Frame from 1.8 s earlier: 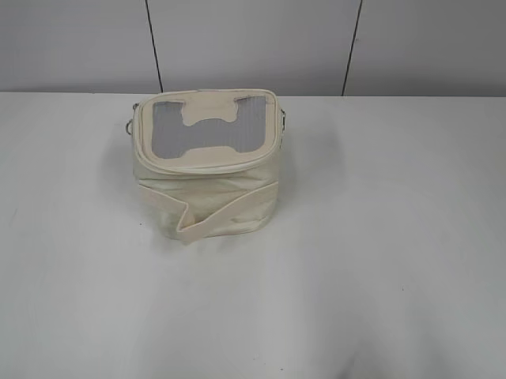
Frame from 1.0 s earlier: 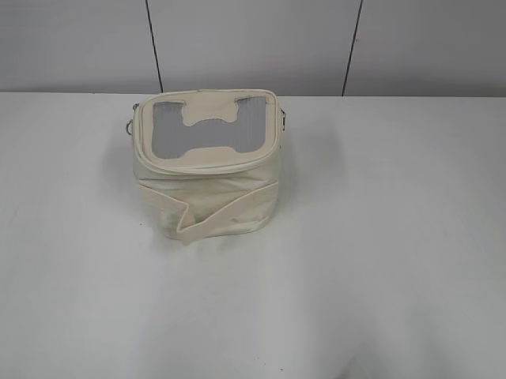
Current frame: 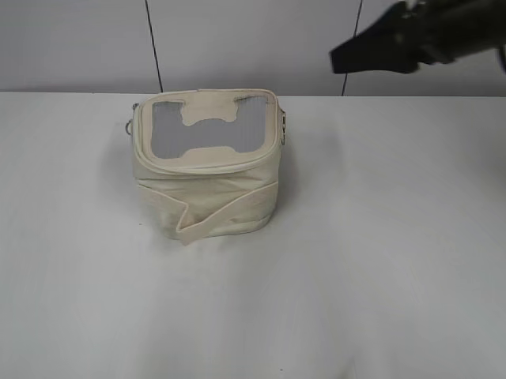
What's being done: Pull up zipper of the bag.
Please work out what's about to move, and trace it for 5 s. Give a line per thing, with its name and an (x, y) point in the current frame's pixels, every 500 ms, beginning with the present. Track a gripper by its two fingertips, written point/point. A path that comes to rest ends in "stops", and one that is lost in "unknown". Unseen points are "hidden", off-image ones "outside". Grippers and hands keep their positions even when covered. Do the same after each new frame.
robot's left gripper: outside outside outside outside (69, 61)/(78, 60) (100, 134)/(111, 148) (115, 115)/(129, 133) (127, 120)/(138, 138) (138, 120)/(147, 133) (150, 125)/(150, 125) (126, 144)/(126, 144)
robot's right gripper: (331, 60)/(350, 55) (186, 61)/(201, 55) (160, 97)/(174, 88) (170, 100)/(172, 99) stops

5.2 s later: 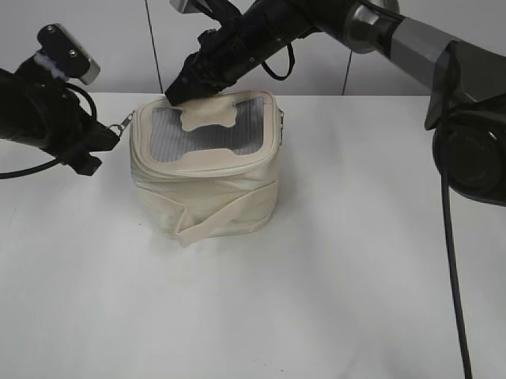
metal zipper pull with ring: (119, 128) (128, 168) (205, 188) (224, 189) (220, 196) (221, 196) (222, 195) (223, 195) stops
robot's left gripper: (118, 142)/(118, 142) (129, 186)/(129, 186) (215, 206)/(215, 206) (214, 189)/(227, 203) (145, 78)/(164, 86) (209, 59)/(221, 70) (215, 91)/(225, 103) (218, 102)/(225, 110) (221, 106)/(223, 108) stops
robot's right gripper: (170, 101)/(171, 100) (169, 101)/(171, 100) (170, 101)/(171, 100) (188, 88)/(207, 86) (273, 43)/(290, 48) (331, 130)/(349, 129) (312, 131)/(342, 127) (311, 129)/(340, 123) (296, 149)/(322, 139) (276, 144)/(299, 135) (268, 137)/(278, 134)

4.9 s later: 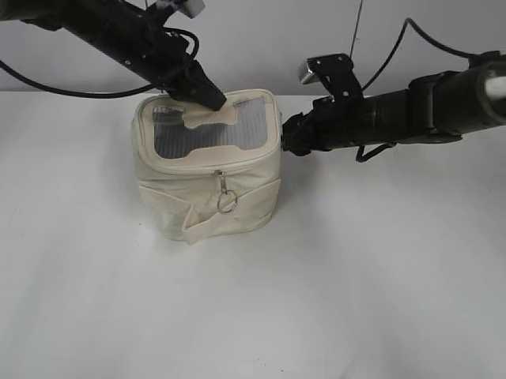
metal zipper pull with ring: (226, 193) (226, 193) (227, 194) (227, 192) hidden (209, 192) stops
metal zipper pull with ring: (283, 130) (290, 130) (289, 153) (233, 185) (198, 190) (205, 191) stops
robot's left gripper: (222, 105)/(223, 107) (222, 105)/(223, 107) (222, 104)/(224, 106) (223, 103)/(225, 104) (221, 95)/(230, 98) (157, 62)/(161, 61) outside outside stops
robot's right gripper: (267, 139)/(281, 133) (278, 140)/(278, 140) (299, 170)/(300, 170) (211, 204)/(212, 203) (197, 232)/(225, 221) (374, 214)/(409, 204) outside outside stops

